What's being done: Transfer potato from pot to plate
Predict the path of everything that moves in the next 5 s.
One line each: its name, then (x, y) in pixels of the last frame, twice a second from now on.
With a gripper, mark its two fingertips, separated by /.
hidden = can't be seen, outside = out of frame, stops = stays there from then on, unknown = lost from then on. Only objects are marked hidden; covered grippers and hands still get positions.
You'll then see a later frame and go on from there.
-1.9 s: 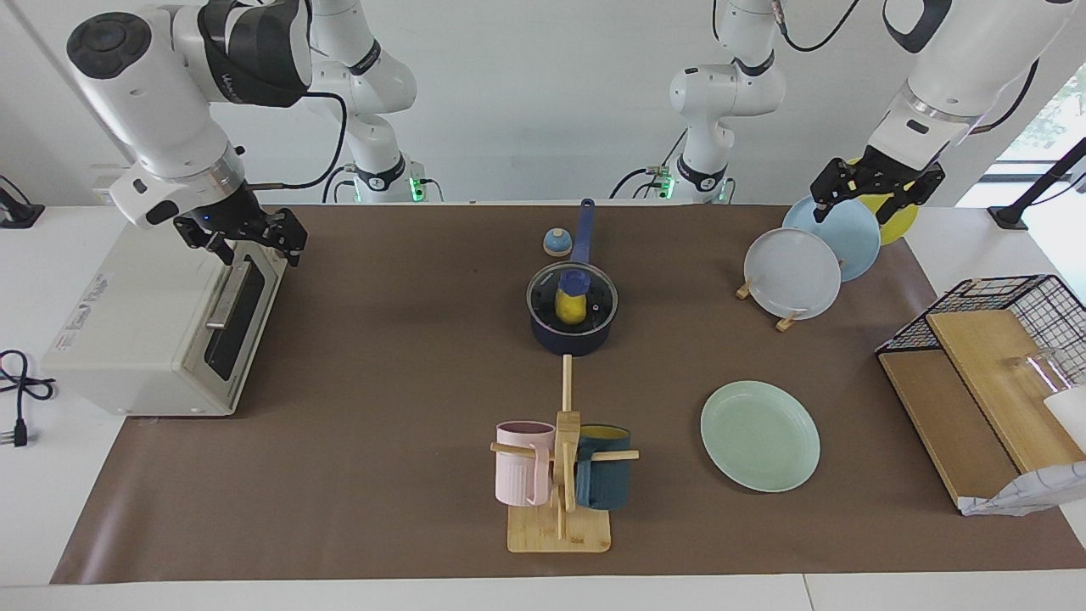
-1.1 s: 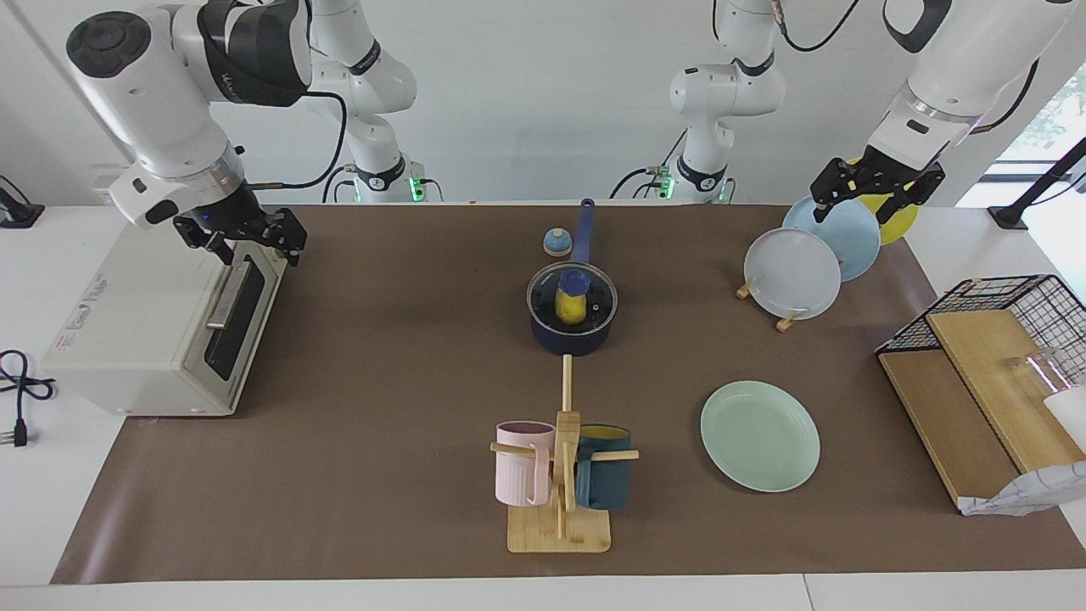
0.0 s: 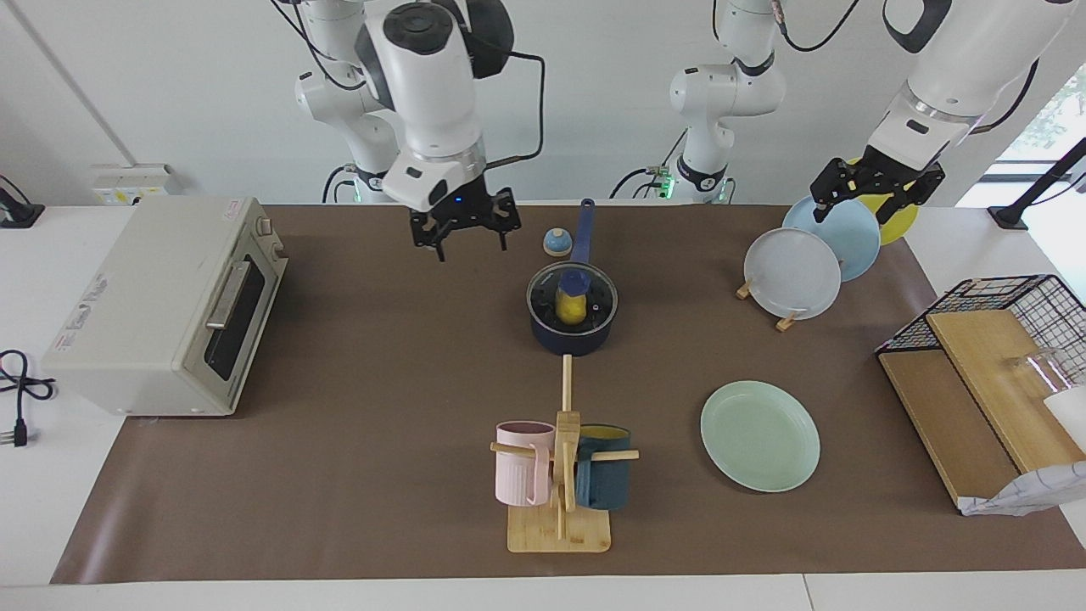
glass lid with blue knob: (572, 297) (572, 297) (572, 297) (572, 297) (572, 297) (546, 305) (458, 341) (406, 370) (382, 378) (371, 380) (362, 385)
robot's left gripper: (823, 217)/(881, 218) (823, 217)/(881, 218) (823, 217)/(881, 218) (823, 217)/(881, 218) (823, 217)/(881, 218) (823, 217)/(881, 218) (823, 217)/(881, 218) (823, 217)/(881, 218) (823, 217)/(881, 218) (817, 217)/(876, 218) (779, 218)/(836, 220)
robot's right gripper: (445, 258)/(501, 248) (553, 269)/(602, 261) (555, 291)/(602, 283) (555, 296)/(599, 288) (561, 298)/(592, 292) (541, 302)/(573, 295) (447, 339)/(482, 330) (382, 370)/(417, 360) (365, 379)/(398, 367) (355, 381)/(387, 369) (345, 389)/(377, 377)

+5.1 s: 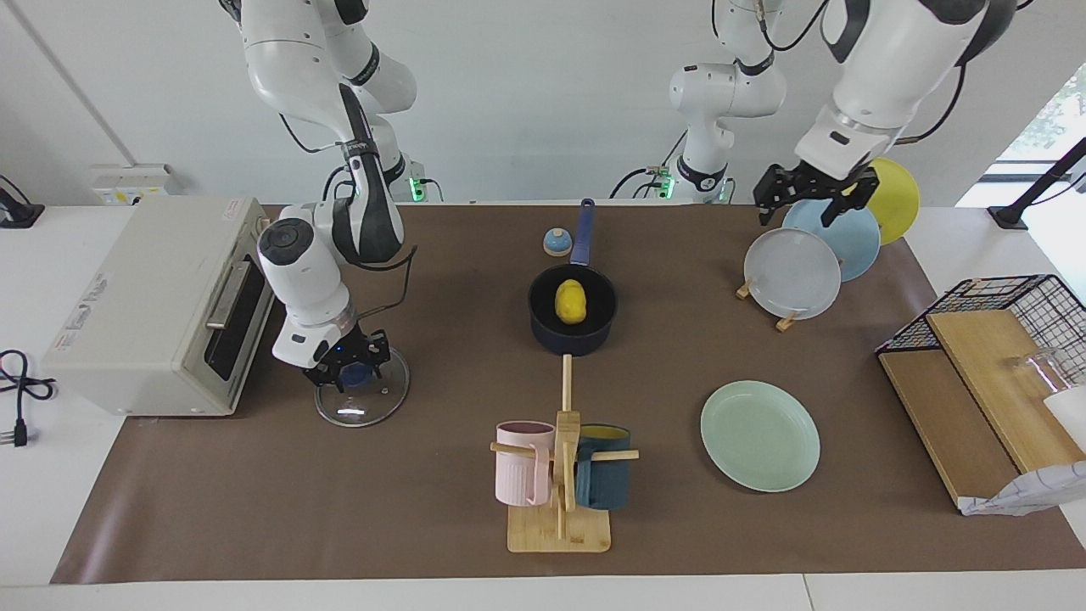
yellow potato: (570, 302) (570, 302) (570, 302) (570, 302) (570, 302) (570, 302) (570, 302) (568, 302) (568, 299) (644, 300) (780, 353)
robot's left gripper: (762, 222)/(819, 223) (642, 251)/(694, 248) (581, 294)/(628, 289) (566, 296)/(611, 291) (557, 295)/(600, 289) (549, 300)/(590, 294) (545, 296)/(586, 290) (548, 296)/(580, 291) (553, 294)/(577, 290) (621, 283)/(649, 277) (780, 342)/(810, 340)
robot's right gripper: (342, 389)/(377, 376) (333, 384)/(382, 368) (299, 332)/(356, 322) (253, 276)/(314, 272) (258, 265)/(318, 262) (255, 266)/(315, 265) (252, 267)/(312, 266) (246, 266)/(306, 266) (246, 266)/(306, 266) (241, 265)/(301, 265) (235, 262)/(296, 263)

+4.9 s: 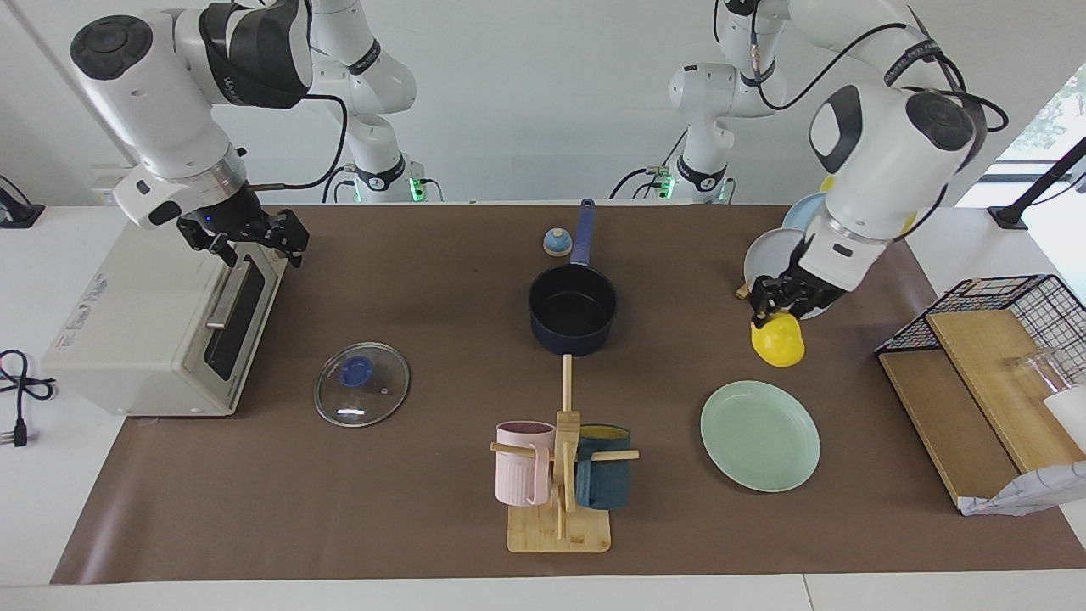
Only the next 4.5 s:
yellow potato: (777, 338) (792, 419) (775, 436) (765, 436) stops
robot's left gripper: (763, 326)/(792, 323) (778, 407)/(807, 407) (762, 422)/(791, 424) (754, 421)/(782, 424) (753, 420)/(782, 424) (767, 406)/(819, 412) (837, 315)/(894, 314) (844, 206)/(903, 206) (822, 217)/(878, 215) (827, 207)/(885, 205)

